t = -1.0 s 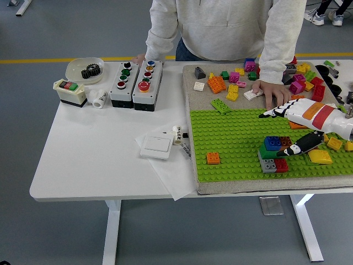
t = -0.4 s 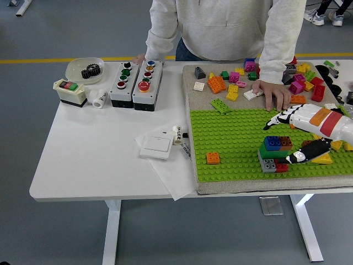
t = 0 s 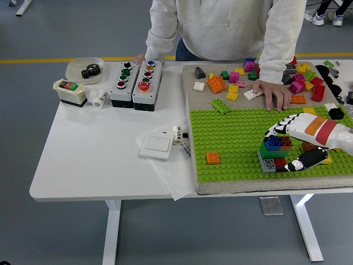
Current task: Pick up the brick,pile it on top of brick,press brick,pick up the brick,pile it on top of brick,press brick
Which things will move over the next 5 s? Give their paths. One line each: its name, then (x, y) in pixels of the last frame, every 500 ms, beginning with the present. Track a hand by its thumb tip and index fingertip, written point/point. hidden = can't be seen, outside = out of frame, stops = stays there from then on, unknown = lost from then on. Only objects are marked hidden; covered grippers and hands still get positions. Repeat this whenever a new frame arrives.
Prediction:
white and black robot hand: (276, 170)/(264, 141) (276, 173)/(265, 146) (277, 174)/(267, 149) (277, 175)/(267, 150) (278, 176)/(268, 151) (278, 177)/(269, 151) (279, 170)/(270, 145) (289, 136)/(283, 116) (311, 98)/(308, 89) (335, 77)/(333, 67) outside
human hand on the left: (140, 66)/(133, 61) (140, 66)/(133, 61) (140, 66)/(133, 61) (140, 66)/(133, 61) (134, 57)/(126, 55) (118, 35)/(110, 41) (54, 12)/(44, 16) outside outside outside outside
human hand on the right: (255, 92)/(269, 110) (255, 92)/(269, 110) (255, 92)/(269, 110) (255, 92)/(269, 110) (250, 80)/(262, 96) (239, 50)/(247, 59) (162, 35)/(168, 37) outside outside outside outside

